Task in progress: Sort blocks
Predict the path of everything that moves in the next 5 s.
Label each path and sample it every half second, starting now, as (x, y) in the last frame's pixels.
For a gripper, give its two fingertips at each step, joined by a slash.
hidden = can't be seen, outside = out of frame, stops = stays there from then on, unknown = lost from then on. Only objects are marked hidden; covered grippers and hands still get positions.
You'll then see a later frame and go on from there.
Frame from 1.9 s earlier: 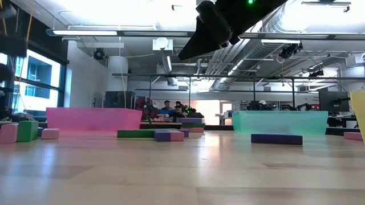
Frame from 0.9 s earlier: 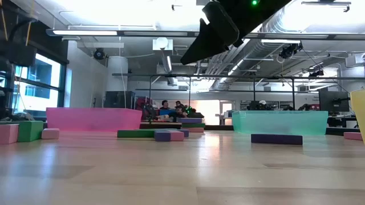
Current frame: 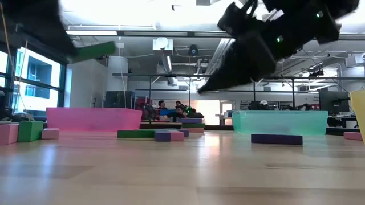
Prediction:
green block: (91, 52) (143, 37) (157, 10) (202, 13) (335, 6) hidden hidden hidden hidden hidden hidden
robot's left gripper: (81, 58)/(81, 56) (140, 38)/(139, 35) (151, 23)/(150, 21) (151, 32)/(150, 27) (149, 41)/(148, 32) (150, 40)/(148, 32) (150, 40)/(148, 32) (150, 40)/(148, 32) (140, 50)/(141, 42) (68, 101)/(71, 100) (39, 123)/(42, 125)
robot's right gripper: (197, 89)/(198, 88) (182, 25)/(185, 38) outside/(156, 3) (154, 8)/(157, 12) outside outside outside outside (250, 41)/(252, 44) (179, 36)/(186, 50) (182, 48)/(189, 60)

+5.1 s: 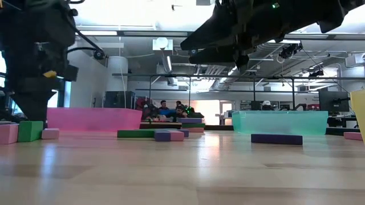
pink block: (50, 134) (60, 134) (63, 134) (65, 134) (67, 134) stops
purple block: hidden (59, 132) (59, 132) hidden hidden (66, 132) (72, 132) (79, 132) (77, 132) (111, 91) (116, 110)
robot's left gripper: (40, 125)/(43, 127) (80, 112)/(81, 114) (70, 114)/(65, 117) (74, 123)/(65, 131) (101, 107)/(96, 111) (73, 120)/(73, 124) (82, 126)/(85, 127) (87, 122)/(90, 123) (81, 132)/(83, 133) (119, 87)/(120, 88) (116, 106)/(118, 106)
robot's right gripper: (182, 48)/(189, 60) (182, 49)/(190, 61) (183, 51)/(191, 64) (184, 52)/(191, 64) (184, 57)/(191, 69) (180, 67)/(188, 78) (179, 64)/(187, 76) (179, 63)/(186, 75) stops

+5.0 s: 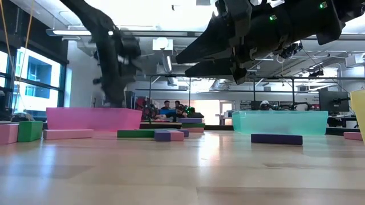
purple block: (173, 133) (173, 133) (173, 133) (173, 133) (173, 133) (173, 133) (173, 133) (174, 132) (160, 93) (136, 30) (133, 24)
robot's left gripper: (116, 106)/(118, 106) (112, 123)/(115, 124) (114, 91)/(120, 91) (136, 70)/(139, 64) (135, 63)/(136, 54) (133, 68)/(135, 61) (133, 68)/(135, 61) (133, 68)/(135, 61) (132, 67)/(135, 63) (139, 44)/(139, 36) (143, 20)/(139, 8)
robot's right gripper: (178, 61)/(185, 73) (178, 61)/(185, 73) (180, 66)/(187, 78) (182, 92)/(188, 94) (186, 103)/(194, 104) (177, 98)/(179, 98) (183, 135)/(182, 132) (183, 136)/(184, 135) (159, 93)/(161, 93) (145, 34)/(148, 38) (143, 27)/(145, 31)

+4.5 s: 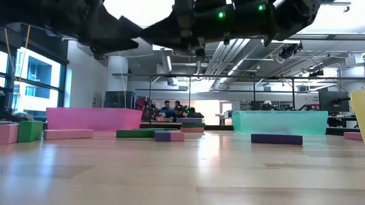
purple block: (136, 30) (133, 24) (130, 17) (133, 20) (128, 51) hidden hidden hidden hidden hidden hidden
robot's left gripper: (139, 44)/(139, 36) (143, 20)/(139, 8) (140, 26)/(138, 21) (141, 27)/(139, 22) (140, 55)/(143, 53) (108, 104)/(110, 105) (100, 115)/(105, 117) (102, 104)/(110, 106) (133, 77)/(139, 75) (147, 52)/(146, 40) (142, 33)/(138, 18)
robot's right gripper: (145, 34)/(148, 38) (143, 27)/(145, 31) (142, 27)/(145, 31) (143, 43)/(148, 49) (168, 80)/(175, 87) (168, 78)/(174, 85) (168, 78)/(174, 85) (174, 84)/(180, 89) (206, 101)/(213, 101) (326, 113)/(332, 105) (351, 124)/(359, 116)

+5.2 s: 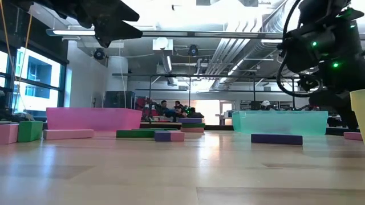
pink block: (359, 137) (359, 137) (356, 137) (336, 136) (328, 136) (303, 127) (267, 106) (250, 85) hidden hidden hidden
robot's left gripper: (142, 34)/(138, 20) (142, 35)/(138, 21) (141, 37)/(138, 23) (141, 38)/(138, 24) stops
robot's right gripper: (355, 128)/outside (357, 124)/(361, 119) (353, 134)/(353, 134) (310, 118)/(310, 118) (323, 139)/(327, 134) (317, 141)/(318, 140) (250, 97)/(252, 96) (263, 103)/(266, 103) (285, 127)/(289, 125) (283, 112)/(290, 109) (266, 84)/(272, 83)

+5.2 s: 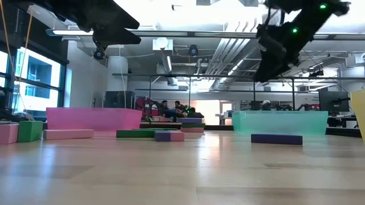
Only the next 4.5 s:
green block: (135, 134) (135, 134) (135, 134) (135, 134) (134, 134) (137, 93) (143, 52) (149, 29) (165, 17) hidden
robot's left gripper: (140, 40)/(138, 28) (160, 37)/(159, 28) (148, 90)/(151, 86) (133, 132)/(139, 132) (131, 141)/(134, 142) (134, 106)/(134, 105) (159, 14)/(157, 10) (163, 10)/(162, 6) (162, 21)/(159, 14) (161, 35)/(159, 28)
robot's right gripper: (254, 81)/(260, 82) (237, 53)/(239, 61) (231, 59)/(233, 67) (225, 62)/(228, 69) (225, 62)/(228, 70) (224, 46)/(224, 58) outside/(198, 2) outside/(163, 3) (165, 1)/(167, 5) outside/(284, 1)

